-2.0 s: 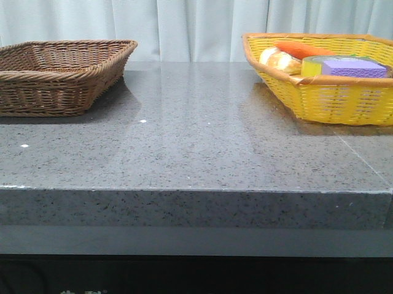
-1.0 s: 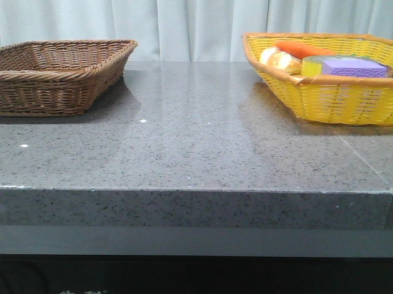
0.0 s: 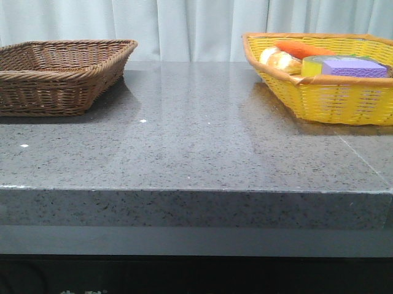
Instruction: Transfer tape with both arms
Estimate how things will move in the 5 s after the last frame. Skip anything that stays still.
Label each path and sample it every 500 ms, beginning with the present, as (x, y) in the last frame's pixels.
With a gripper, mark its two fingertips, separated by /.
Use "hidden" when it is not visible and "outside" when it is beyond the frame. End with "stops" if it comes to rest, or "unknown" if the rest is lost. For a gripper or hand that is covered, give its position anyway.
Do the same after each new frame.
yellow tape roll: (340, 71) (340, 71) (340, 71) (340, 71) (340, 71) (340, 71) (342, 70) (346, 67) (331, 22) (283, 24) (216, 64)
robot's right gripper: outside outside outside outside (392, 8)/outside (361, 53)/outside (355, 78)/(386, 84) (364, 78)/(377, 80) (354, 9)/(366, 13) outside (197, 59)/(211, 59)

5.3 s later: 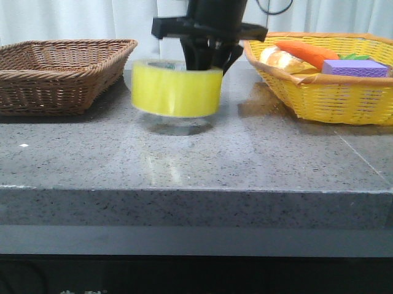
yellow tape roll: (177, 88) (177, 105) (177, 105) (177, 105) (177, 105) (177, 105) (177, 105) (177, 105) (177, 105) (178, 105) (188, 68)
robot's left gripper: outside outside outside outside outside outside outside (157, 28)/(183, 42) (184, 97)/(208, 113) (190, 108)/(201, 116) (199, 76)/(208, 81)
robot's right gripper: (198, 89)/(211, 89) (196, 97)/(212, 95) (187, 44)/(213, 45) outside outside stops

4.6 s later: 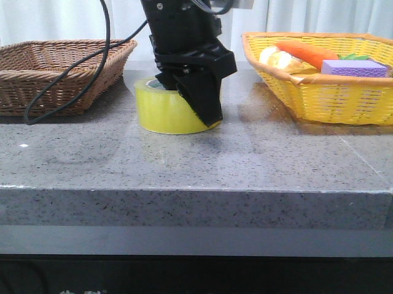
yellow tape roll: (178, 105) (190, 59) (115, 51) (41, 43) (46, 66) stops
robot's left gripper: (191, 107)/(201, 113) (201, 59)/(210, 63) (122, 7)/(132, 10) (57, 42)/(67, 44) (58, 64)/(78, 67) (52, 25)/(77, 26) outside outside outside outside outside

